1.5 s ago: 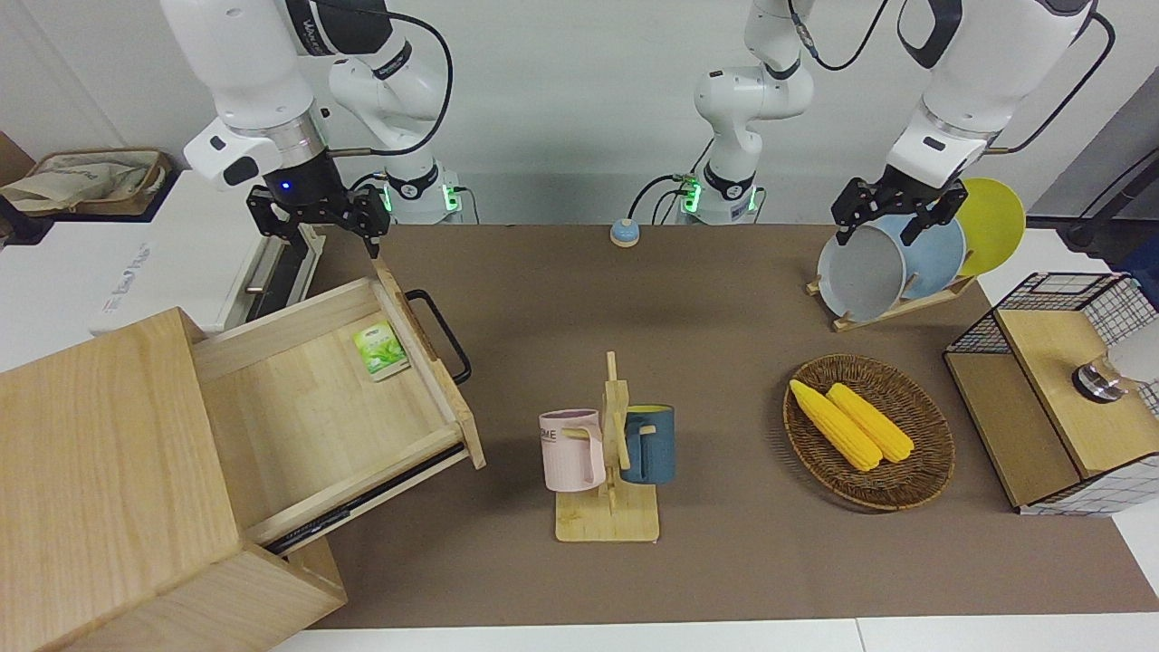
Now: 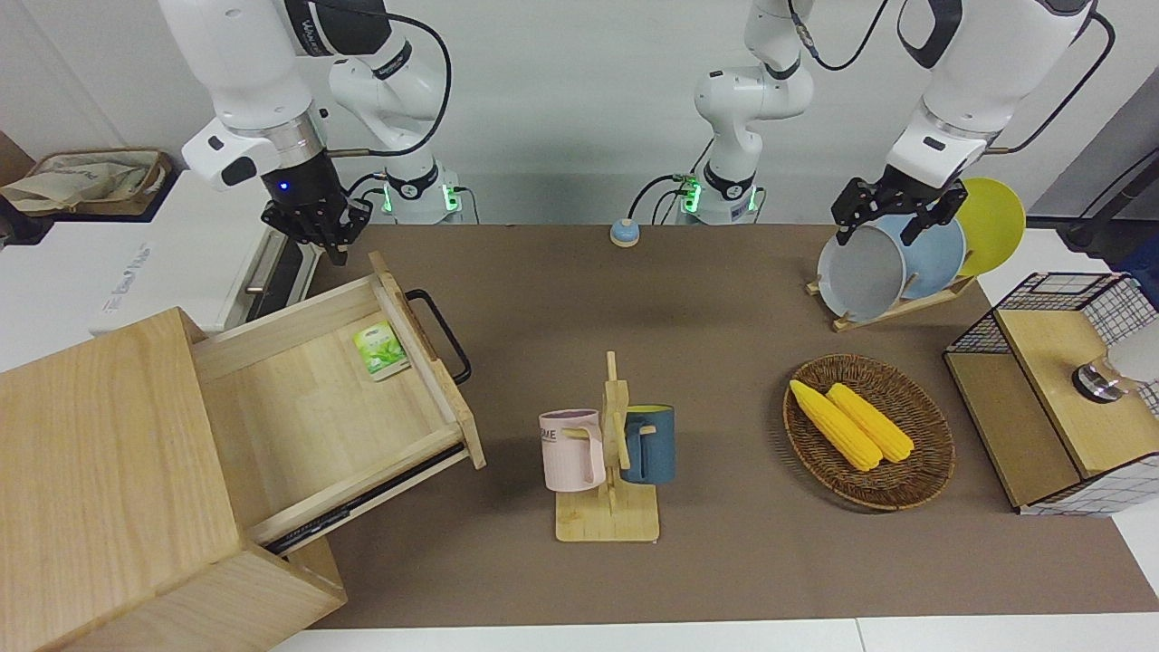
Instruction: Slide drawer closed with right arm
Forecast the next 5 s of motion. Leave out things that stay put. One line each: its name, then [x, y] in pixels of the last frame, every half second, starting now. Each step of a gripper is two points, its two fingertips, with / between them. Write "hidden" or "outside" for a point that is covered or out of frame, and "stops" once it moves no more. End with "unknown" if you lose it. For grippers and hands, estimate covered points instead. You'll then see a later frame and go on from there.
wooden drawer with black handle: [331, 409] [331, 409] [331, 409] [331, 409] [331, 409] [331, 409] [331, 409] [331, 409] [310, 419] [279, 433] [243, 451]
small green packet: [380, 350] [380, 350] [380, 350] [380, 350] [380, 350] [380, 350] [380, 350] [380, 350] [359, 359] [326, 374] [289, 390]
robot's right gripper: [340, 260]/[341, 260] [334, 250]/[334, 250] [354, 230]/[354, 230] [454, 212]/[455, 212] [486, 249]/[486, 249] [501, 303]/[501, 304] [491, 334]/[491, 334] [484, 344]/[485, 344] [466, 359]/[466, 360] [435, 380]/[435, 380] [384, 398]/[384, 398]

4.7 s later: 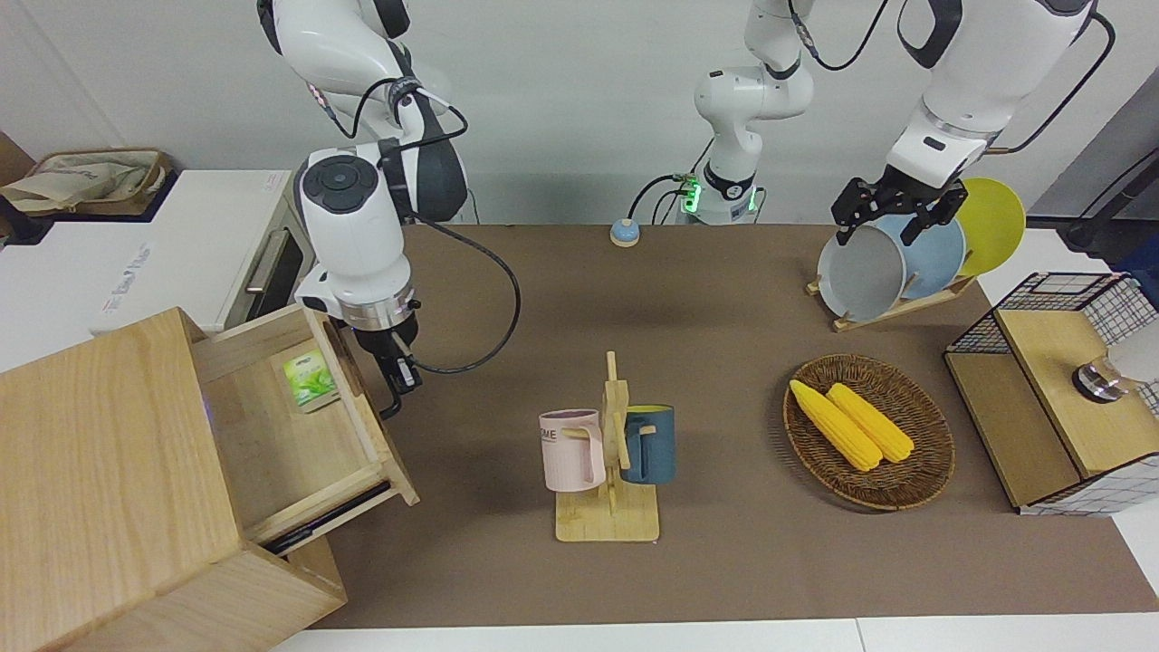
wooden drawer with black handle: [264, 440] [224, 460] [182, 479] [157, 491] [145, 496] stops
small green packet: [311, 380] [269, 398] hidden hidden hidden hidden hidden hidden hidden hidden hidden
robot's right gripper: [406, 388]/[406, 388] [368, 402]/[369, 402] [331, 407]/[331, 408] [297, 415]/[297, 416] [297, 415]/[297, 416] [293, 417]/[293, 418] [329, 416]/[329, 416] [410, 360]/[411, 360] [395, 297]/[395, 297] [376, 284]/[376, 284] [349, 286]/[375, 286]

